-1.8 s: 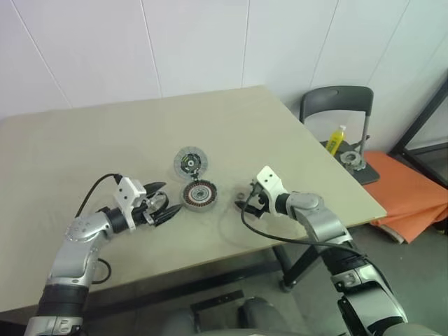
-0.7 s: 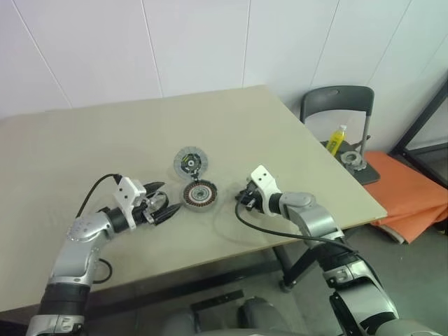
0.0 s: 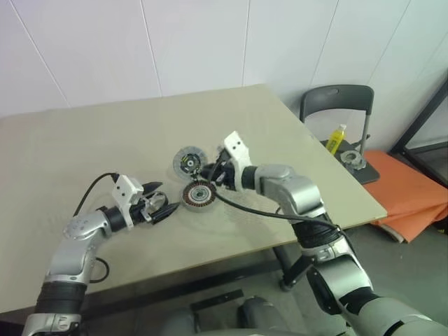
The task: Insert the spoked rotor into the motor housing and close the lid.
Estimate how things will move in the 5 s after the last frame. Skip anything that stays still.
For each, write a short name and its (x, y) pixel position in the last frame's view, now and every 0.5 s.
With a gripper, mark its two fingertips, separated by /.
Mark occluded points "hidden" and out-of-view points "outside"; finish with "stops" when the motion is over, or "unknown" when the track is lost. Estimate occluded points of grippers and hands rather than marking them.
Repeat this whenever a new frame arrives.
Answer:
small metal ring: (202, 173) (197, 188) (195, 192) stops
right gripper: (199, 174)/(204, 168) (194, 189)/(198, 183) (192, 194)/(197, 188) stops

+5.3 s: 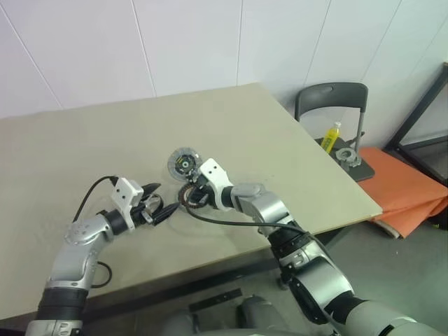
right gripper: (190, 196)/(194, 190) (188, 190)/(192, 185) (181, 200)/(190, 185) (185, 200)/(192, 190) (189, 200)/(193, 193) (190, 199)/(193, 194) (190, 198)/(193, 194) (189, 197)/(192, 193) (188, 194)/(191, 190) (189, 189)/(192, 185) (189, 187)/(192, 183)

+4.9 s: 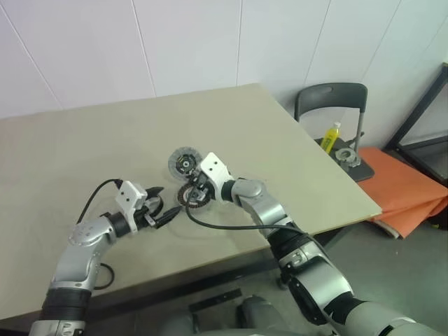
small metal ring: (193, 192) (193, 192) (193, 192) hidden (197, 193) (197, 193) (197, 193) (202, 192) (208, 191) stops
spoked rotor: (146, 208) (146, 208) (146, 208) (146, 208) (146, 208) (146, 208) (146, 208) (151, 205) (159, 203) (165, 200) (166, 182)
round grey motor lid: (185, 164) (185, 164) (185, 164) (183, 164) (183, 165) (183, 165) (183, 165) (188, 164) (195, 163) stops
motor housing with copper coils: (194, 197) (194, 197) (193, 197) (196, 196) (196, 196) (196, 196) (196, 196) (201, 195) (207, 194) stops
left gripper: (165, 188)/(183, 206) (164, 188)/(182, 207) (164, 188)/(182, 207) (164, 189)/(182, 207) (164, 189)/(182, 207) (156, 203)/(173, 218) (144, 228)/(160, 235) (150, 216)/(155, 218) (160, 192)/(165, 194) (165, 197)/(167, 200) (167, 179)/(167, 185)
right gripper: (189, 186)/(192, 182) (190, 191)/(193, 187) (190, 195)/(193, 192) (190, 195)/(193, 192) (190, 185)/(193, 182) (190, 183)/(192, 180) (194, 182)/(195, 179) (195, 184)/(195, 181) (194, 186)/(195, 183) (197, 184)/(197, 181) (234, 192)/(235, 190)

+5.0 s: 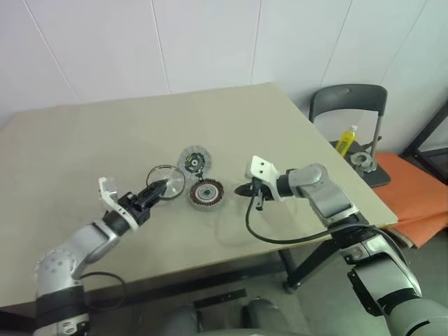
spoked rotor: (166, 182) (186, 180) (197, 184) (206, 182) (204, 184) (208, 184) (206, 185) (204, 185) (207, 185) stops
left gripper: (167, 179)/(167, 185) (186, 178)/(187, 183) (198, 180)/(199, 184) (206, 177)/(206, 181) (204, 180)/(205, 184) (209, 180)/(210, 183) (206, 180)/(207, 184) (203, 180)/(204, 184) (208, 180)/(209, 184) stops

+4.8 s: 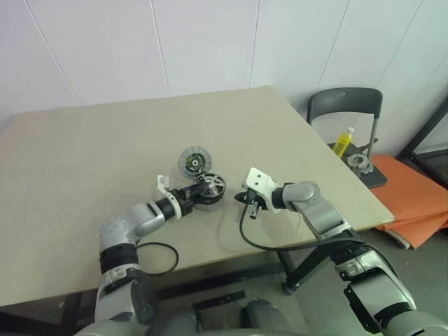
spoked rotor: (209, 187) (207, 187) (206, 187) (203, 192) (199, 197) stops
round grey motor lid: (195, 162) (195, 162) (195, 162) (206, 167) (223, 175) (224, 176) stops
motor housing with copper coils: (207, 195) (207, 195) (206, 195) (202, 199) stops
left gripper: (209, 182)/(210, 186) (207, 182)/(207, 186) (206, 182)/(206, 186) (196, 177)/(193, 187) (186, 153)/(187, 155) (198, 165)/(199, 167) (201, 168)/(202, 170) (204, 172)/(205, 174) (205, 192)/(206, 195) (208, 194)/(209, 196) (209, 179)/(210, 182)

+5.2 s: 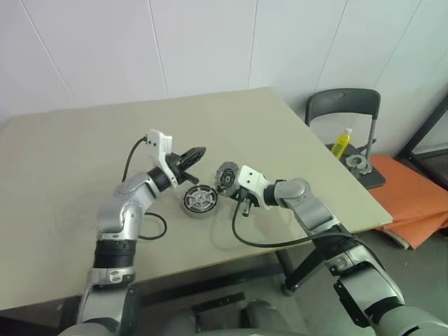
round grey motor lid: (227, 178) (227, 178) (227, 178) (227, 178) (226, 178) (221, 176) (220, 176) (218, 176) (216, 176) (209, 181) (198, 197)
left gripper: (205, 147)/(206, 150) (209, 199)/(209, 201) (202, 178)/(203, 181) (190, 185)/(191, 187) (182, 192)/(182, 195) (178, 196)/(178, 199) (181, 196)/(182, 198) (184, 196)/(185, 198) (188, 197)/(189, 200) (189, 197)/(190, 200) (179, 197)/(180, 200)
right gripper: (227, 196)/(227, 194) (227, 196)/(227, 194) (227, 197)/(227, 195) (229, 194)/(230, 192) (231, 188)/(231, 186) (228, 185)/(228, 183) (229, 189)/(229, 187) (230, 194)/(230, 191) (213, 168)/(214, 165) (202, 173)/(203, 170) (201, 190)/(202, 188)

